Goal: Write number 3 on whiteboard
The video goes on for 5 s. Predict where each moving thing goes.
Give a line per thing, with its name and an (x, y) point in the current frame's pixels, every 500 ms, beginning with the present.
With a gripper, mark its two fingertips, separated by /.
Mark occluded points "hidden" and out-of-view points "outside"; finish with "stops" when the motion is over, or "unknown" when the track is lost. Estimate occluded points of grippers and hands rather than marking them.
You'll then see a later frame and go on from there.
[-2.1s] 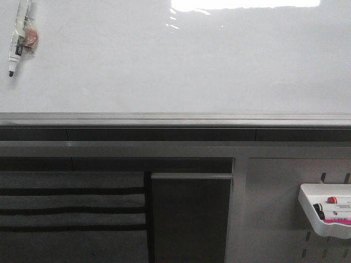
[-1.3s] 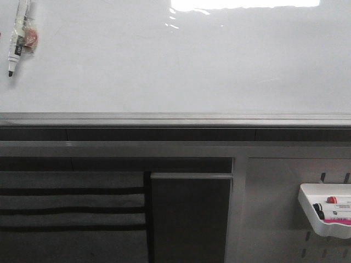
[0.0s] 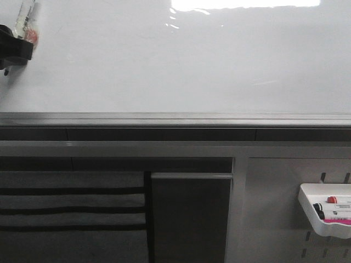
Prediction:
white marker with taped red magnet: (22, 31) (35, 31) (73, 18) (106, 8) (112, 8) (112, 8) (112, 8) (140, 3) (289, 45) (271, 6) (216, 11)
left gripper: (31, 52)/(25, 57) (43, 56)/(35, 59) (58, 50)/(56, 42) (70, 45)/(74, 29) (75, 48)/(78, 32) (75, 48)/(78, 32) (75, 49)/(78, 32) outside outside outside outside

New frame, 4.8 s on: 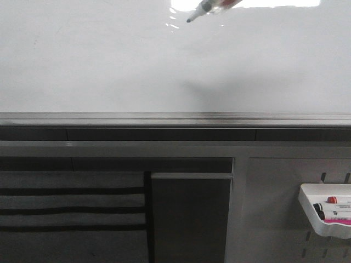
white marker with taped red magnet: (215, 5) (218, 20) (231, 56) (227, 47) (223, 39) (219, 30) (200, 12) (198, 9) (161, 9) (115, 9) (83, 15)
left gripper: outside outside outside outside outside outside (145, 44)/(143, 8) (165, 49)/(167, 22) (141, 45)/(141, 23) (104, 39)/(101, 21) (76, 36)/(71, 22)
right gripper: outside (226, 13)/(239, 15) (236, 51)/(249, 53) (246, 43)/(250, 39) (256, 35)/(252, 24) (265, 27)/(253, 9) (250, 8)/(244, 1) (248, 5)/(243, 0) outside outside outside

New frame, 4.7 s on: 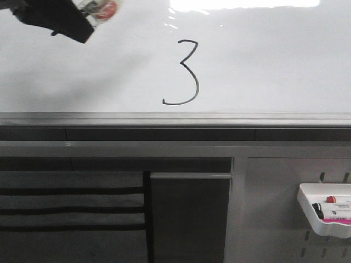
white marker with taped red magnet: (96, 9) (75, 18) (54, 27) (42, 32) stops
left gripper: (89, 36)/(85, 20) (67, 36)/(62, 23) (45, 36)/(40, 26) (20, 24)/(15, 19) outside outside outside outside outside outside outside

